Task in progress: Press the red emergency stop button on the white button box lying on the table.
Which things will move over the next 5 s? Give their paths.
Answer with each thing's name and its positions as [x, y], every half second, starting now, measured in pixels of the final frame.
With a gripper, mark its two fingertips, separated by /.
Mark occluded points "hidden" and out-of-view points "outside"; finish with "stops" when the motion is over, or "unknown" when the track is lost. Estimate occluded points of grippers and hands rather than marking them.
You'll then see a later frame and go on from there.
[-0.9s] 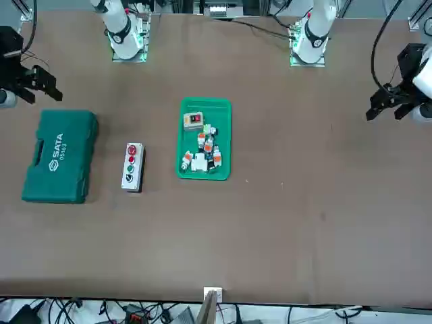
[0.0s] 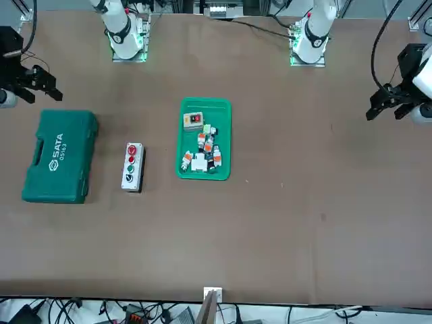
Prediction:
left gripper: [60, 100]/[33, 103] [60, 100]/[33, 103] [61, 101]/[34, 104] [63, 104]/[38, 106] [69, 106]/[49, 107] [75, 108]/[61, 109] [90, 116]/[83, 116] [113, 134]/[110, 134] [126, 143]/[124, 143] [132, 146]/[129, 146] [133, 149]/[131, 149]

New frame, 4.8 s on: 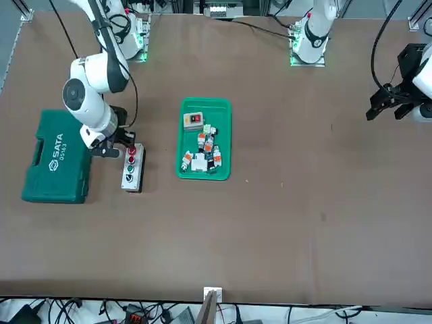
left gripper: [133, 147]/[130, 148] [134, 150]/[131, 151] [134, 152]/[132, 153] [134, 153]/[132, 153] [135, 153]/[132, 153] [135, 153]/[132, 153] [130, 152]/[127, 153] [113, 150]/[111, 152] [95, 141]/[93, 143] [82, 128]/[80, 130] [69, 115]/[67, 117]

